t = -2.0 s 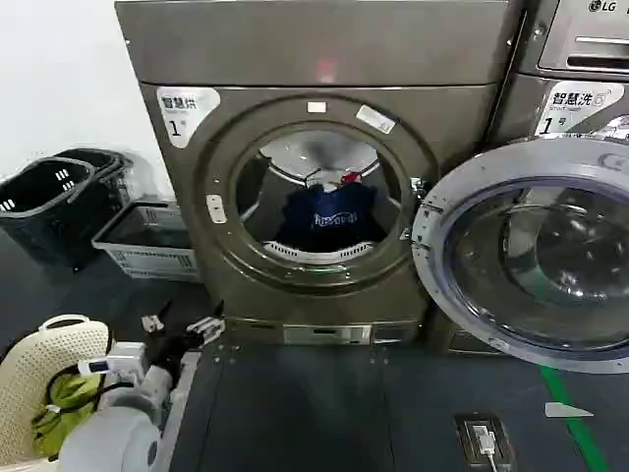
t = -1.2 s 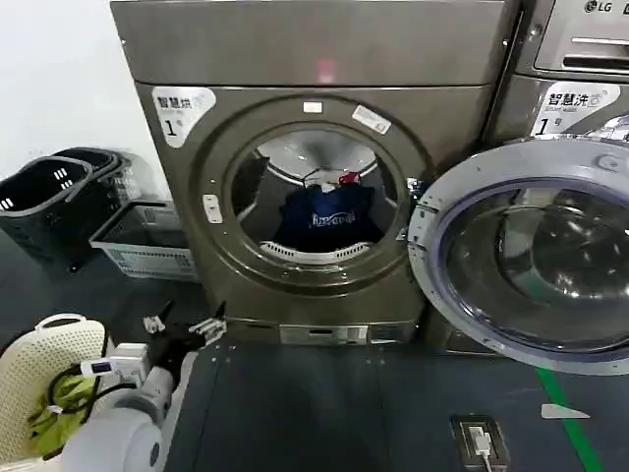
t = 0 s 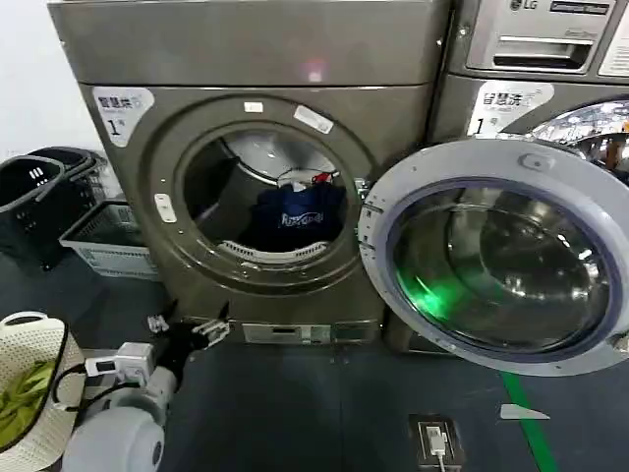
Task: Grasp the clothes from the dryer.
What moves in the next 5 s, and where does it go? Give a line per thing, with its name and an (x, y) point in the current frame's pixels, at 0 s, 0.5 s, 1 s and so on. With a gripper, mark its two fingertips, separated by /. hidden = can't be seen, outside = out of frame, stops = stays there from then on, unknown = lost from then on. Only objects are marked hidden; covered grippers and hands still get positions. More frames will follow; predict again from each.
navy blue printed garment: (297, 217) (293, 217) (292, 219) (293, 228) (292, 237) (291, 248) (288, 259) (284, 271) (282, 282) (281, 289) (281, 290)
left gripper: (177, 300)/(228, 302) (182, 297)/(233, 301) (183, 297)/(234, 301) (187, 297)/(237, 300) (187, 299)/(238, 303) (188, 301)/(238, 305) (188, 304)/(238, 308) (187, 306)/(238, 310) (187, 307)/(238, 311) (188, 301)/(238, 306) (217, 284)/(258, 287)

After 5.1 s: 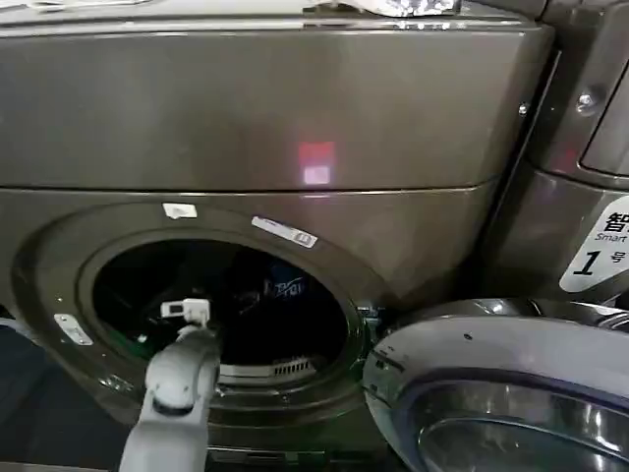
navy blue printed garment: (281, 290) (281, 290) (281, 290) (281, 290) (281, 290) (281, 290) (281, 292) (279, 293) (272, 297) (266, 300) (264, 297)
left gripper: (224, 280)/(263, 282) (232, 278)/(265, 291) (240, 276)/(266, 300) (250, 278)/(269, 307) (255, 286)/(268, 314) (260, 298)/(271, 324) (260, 306)/(268, 324) (261, 314)/(265, 322) (254, 310)/(258, 315) (246, 298)/(251, 301) (243, 278)/(248, 280)

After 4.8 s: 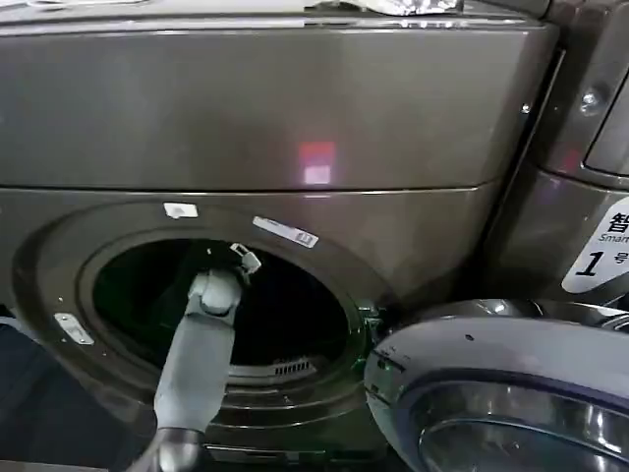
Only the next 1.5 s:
navy blue printed garment: (263, 300) (265, 292) (263, 284) (262, 280)
left gripper: (243, 287)/(248, 290) (244, 264)/(250, 265) (242, 247)/(248, 248) (240, 241)/(246, 242)

